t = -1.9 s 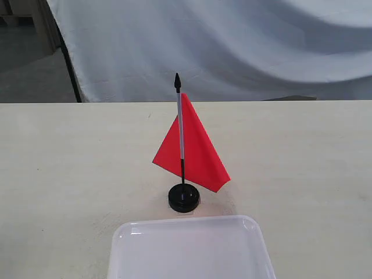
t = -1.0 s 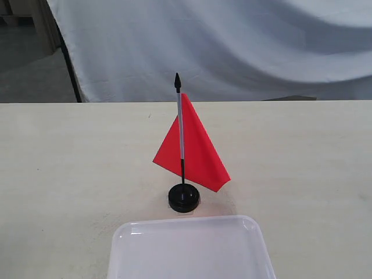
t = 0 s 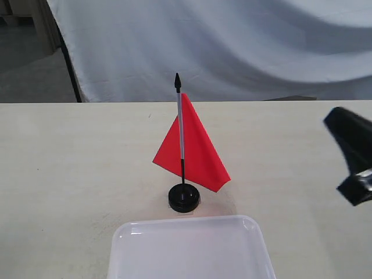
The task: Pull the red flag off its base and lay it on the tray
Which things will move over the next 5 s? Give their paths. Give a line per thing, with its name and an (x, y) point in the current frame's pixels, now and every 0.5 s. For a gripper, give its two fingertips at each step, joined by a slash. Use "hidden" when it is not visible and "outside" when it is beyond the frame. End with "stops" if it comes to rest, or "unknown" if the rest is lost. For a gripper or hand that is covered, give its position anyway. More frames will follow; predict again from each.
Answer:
red flag on a pole: (189, 148) (185, 146) (169, 140) (174, 138) (169, 143) (163, 148) (164, 146) (166, 144) (174, 158) (183, 172) (182, 240)
robot's right gripper: (349, 91)/(349, 91) (217, 156)/(217, 156) (193, 157)/(193, 157) (177, 174)/(194, 157) (167, 159)/(185, 141) (167, 152)/(186, 137) (167, 149)/(190, 131) (168, 148)/(192, 132) (172, 138)/(173, 137) (218, 134)/(219, 132) (211, 251)/(210, 249)

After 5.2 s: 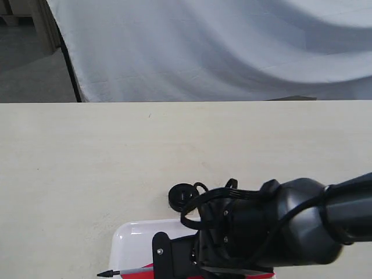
robot's right gripper: (199, 257)/(199, 255) (197, 273)/(194, 224) (222, 229)/(222, 192) (345, 180)/(345, 180) outside outside outside outside outside stops

